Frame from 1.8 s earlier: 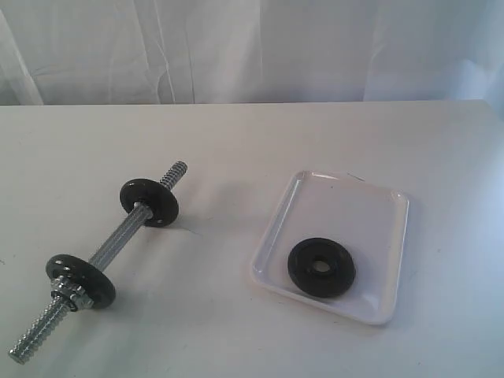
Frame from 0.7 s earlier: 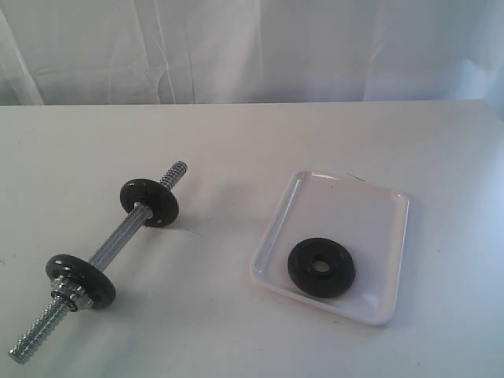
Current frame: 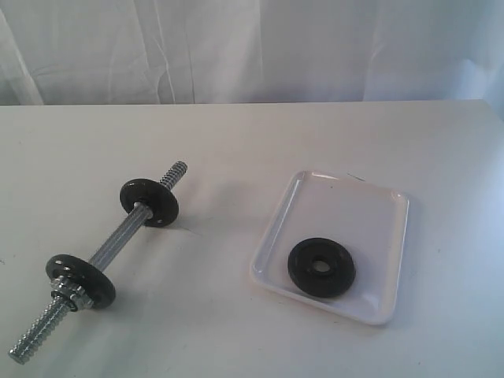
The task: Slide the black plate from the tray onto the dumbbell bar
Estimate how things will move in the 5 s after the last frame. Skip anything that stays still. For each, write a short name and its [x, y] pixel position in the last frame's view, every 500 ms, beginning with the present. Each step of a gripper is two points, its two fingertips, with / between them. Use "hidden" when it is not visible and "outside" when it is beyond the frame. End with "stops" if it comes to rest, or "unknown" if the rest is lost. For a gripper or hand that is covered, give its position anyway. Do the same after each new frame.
robot's left gripper: outside outside outside outside outside [19, 206]/[23, 207] [111, 199]/[114, 200] [126, 204]/[133, 208] [103, 208]/[158, 237] [112, 222]/[164, 251] [120, 230]/[159, 251]

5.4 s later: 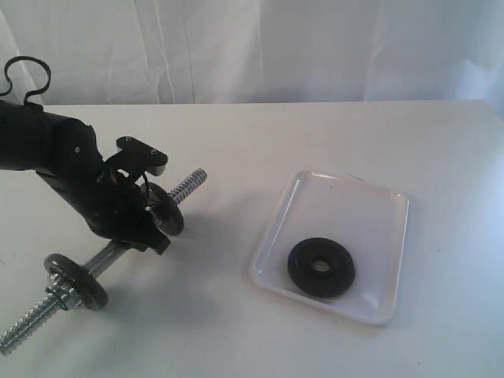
chrome dumbbell bar with plates: [113, 251] [111, 253] [108, 262] [121, 283] stops
robot's left gripper: [132, 236]/[151, 246] [130, 236]/[149, 246] [128, 240]/[147, 252] [144, 261]/[161, 276] [140, 265]/[157, 280] [140, 265]/[157, 280] [140, 265]/[157, 280] [133, 257]/[151, 273] [134, 258]/[152, 273] stops
robot's right gripper: outside outside outside outside outside outside outside outside outside [395, 169]/[395, 169] [320, 199]/[320, 199]

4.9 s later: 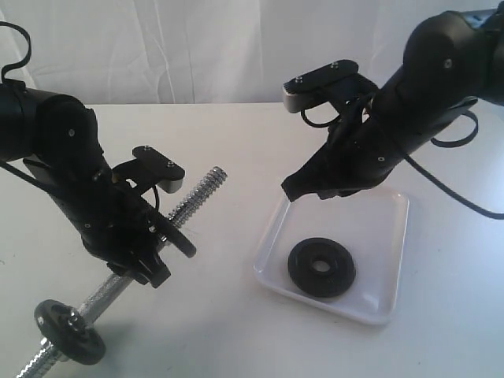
chrome dumbbell bar with plates: [117, 283] [118, 284] [119, 284] [119, 284] [119, 284] [119, 284] [119, 284] [126, 287] [137, 291] [148, 296] [152, 298]
black weight plate: [321, 267] [321, 267] [321, 267] [321, 267] [322, 267] [324, 264] [328, 253] [322, 236] [309, 216] [295, 196] [286, 192]
robot's left gripper: [136, 260]/[154, 274] [138, 261]/[157, 275] [138, 261]/[157, 275] [138, 261]/[157, 275] [138, 261]/[157, 275] [138, 261]/[157, 275] [139, 261]/[157, 275] [139, 261]/[157, 276] [159, 273]/[173, 291] [176, 282]/[186, 301] [177, 280]/[187, 300]
robot's right gripper: [321, 195]/[321, 195] [292, 238]/[344, 214] [289, 268]/[349, 240] [290, 283]/[349, 255] [293, 293]/[351, 265] [297, 292]/[352, 268] [298, 272]/[357, 249] [295, 246]/[355, 223] [281, 188]/[335, 191] [260, 176]/[306, 190] [255, 183]/[298, 201]

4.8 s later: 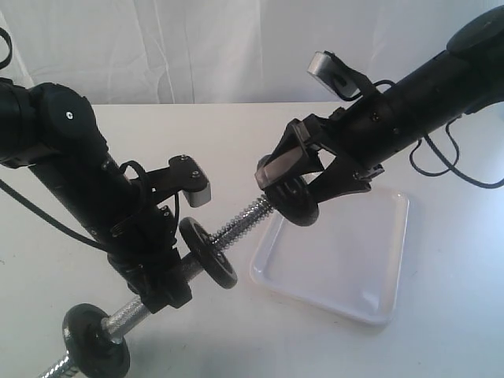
chrome dumbbell bar with plates: [152, 298] [152, 298] [152, 296] [153, 295] [162, 291] [169, 289] [171, 288] [171, 290] [170, 292] [168, 295] [164, 298]
black weight plate: [287, 192] [283, 192] [272, 196] [274, 196] [271, 194] [266, 196] [261, 201] [247, 220] [237, 234] [234, 240] [231, 244]
robot's left gripper: [177, 280]/[187, 300] [177, 280]/[187, 300] [178, 278]/[188, 298] [183, 276]/[191, 298] [186, 274]/[196, 294] [197, 268]/[209, 286] [198, 269]/[210, 287] [198, 269]/[210, 288] [197, 272]/[208, 290] [198, 272]/[209, 291] [187, 274]/[198, 293]
robot's right gripper: [257, 184]/[301, 199] [253, 182]/[296, 201] [244, 184]/[284, 210] [244, 185]/[284, 212] [241, 178]/[280, 208] [237, 176]/[274, 207] [234, 183]/[272, 216] [211, 208]/[251, 239] [207, 208]/[249, 245] [227, 188]/[265, 230] [252, 176]/[287, 220]

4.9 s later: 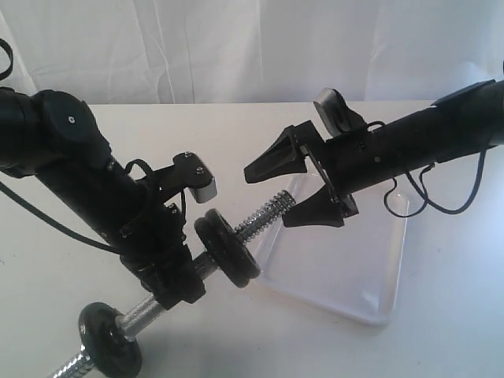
chrome dumbbell bar with plates: [165, 298] [158, 299] [152, 300] [146, 301] [140, 302] [139, 302] [140, 302] [143, 303] [143, 303] [146, 300] [151, 295]
black weight plate: [232, 243] [226, 247] [219, 250] [212, 251] [205, 250] [205, 248] [207, 248] [211, 249] [212, 249] [214, 246] [216, 241]
robot's left gripper: [191, 275]/[202, 294] [174, 273]/[187, 291] [176, 280]/[191, 296] [163, 278]/[181, 290] [159, 283]/[178, 295] [158, 284]/[178, 297] [146, 298]/[179, 319] [149, 304]/[167, 317] [150, 303]/[168, 316] [157, 297]/[176, 308] [159, 293]/[178, 304]
robot's right gripper: [245, 179]/[281, 223] [275, 185]/[284, 197] [279, 161]/[279, 161] [261, 144]/[261, 144] [252, 149]/[252, 149] [253, 150]/[253, 150] [253, 150]/[253, 150] [253, 150]/[253, 150] [253, 150]/[253, 150] [253, 151]/[253, 151] [256, 157]/[256, 157]

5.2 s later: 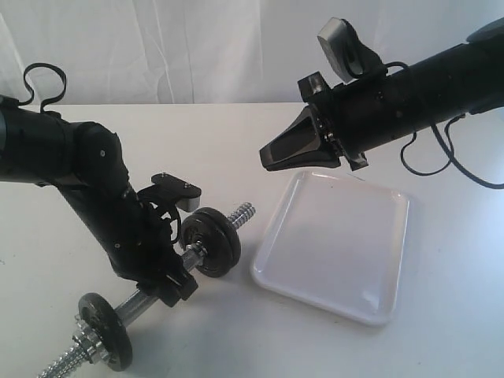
chrome dumbbell bar with plates: [152, 293] [153, 290] [151, 288] [152, 281] [156, 269] [173, 243] [194, 233] [217, 208] [225, 198] [225, 201] [225, 203]
black weight plate: [217, 239] [217, 236] [218, 235] [219, 227] [221, 214] [232, 189] [246, 183] [260, 163] [262, 159] stops
robot's left gripper: [161, 289]/[180, 300] [163, 285]/[182, 296] [164, 280]/[182, 292] [164, 276]/[182, 288] [168, 262]/[186, 273] [184, 229]/[203, 239] [207, 221]/[225, 229] [232, 199]/[250, 205] [241, 192]/[260, 194] [242, 195]/[260, 198] [242, 197]/[261, 199]

